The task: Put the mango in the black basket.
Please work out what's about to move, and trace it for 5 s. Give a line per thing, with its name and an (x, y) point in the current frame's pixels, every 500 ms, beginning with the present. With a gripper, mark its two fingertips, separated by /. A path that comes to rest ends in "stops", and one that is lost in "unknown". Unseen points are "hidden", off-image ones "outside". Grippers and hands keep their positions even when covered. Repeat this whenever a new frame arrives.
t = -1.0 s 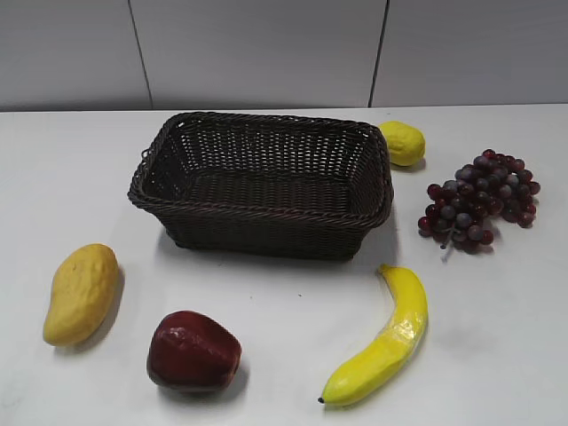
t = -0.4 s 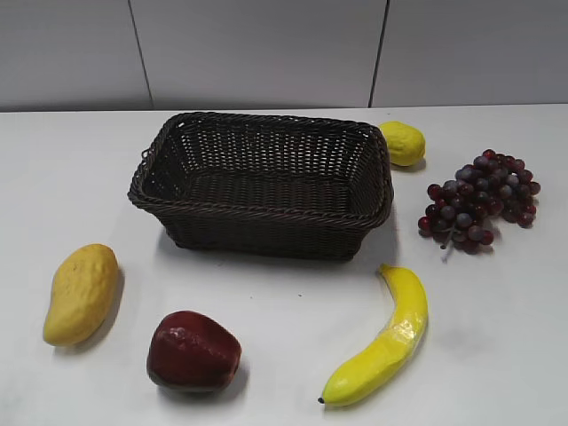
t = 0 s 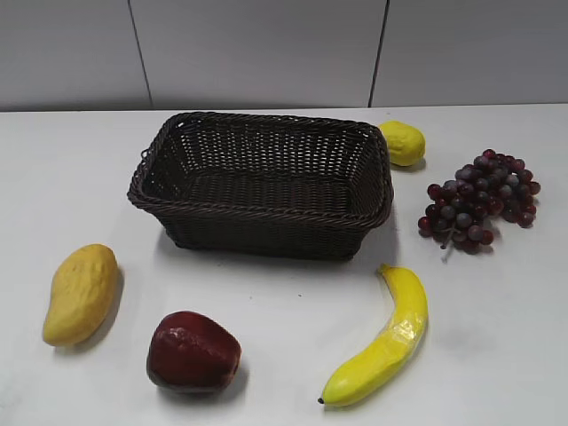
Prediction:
yellow-orange mango: (81, 295) (81, 295) (81, 295) (79, 294) (76, 294) (82, 272) (116, 164) (151, 55) (229, 117) (252, 179) (245, 194)
robot's left gripper: outside outside outside outside/(22, 254) (51, 284)/(100, 296) (59, 297)/(102, 307) (48, 194)/(92, 210) (109, 28)/(153, 49) (233, 115)/(262, 141) (234, 161)/(266, 191) (162, 73)/(202, 95)

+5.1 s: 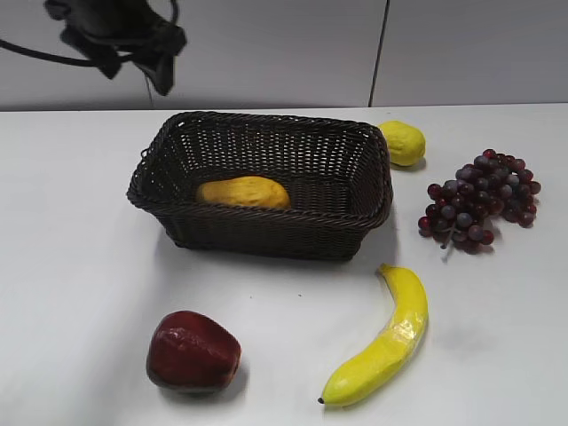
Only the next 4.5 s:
robot's left gripper: (134, 68)/(176, 87) outside outside outside stops

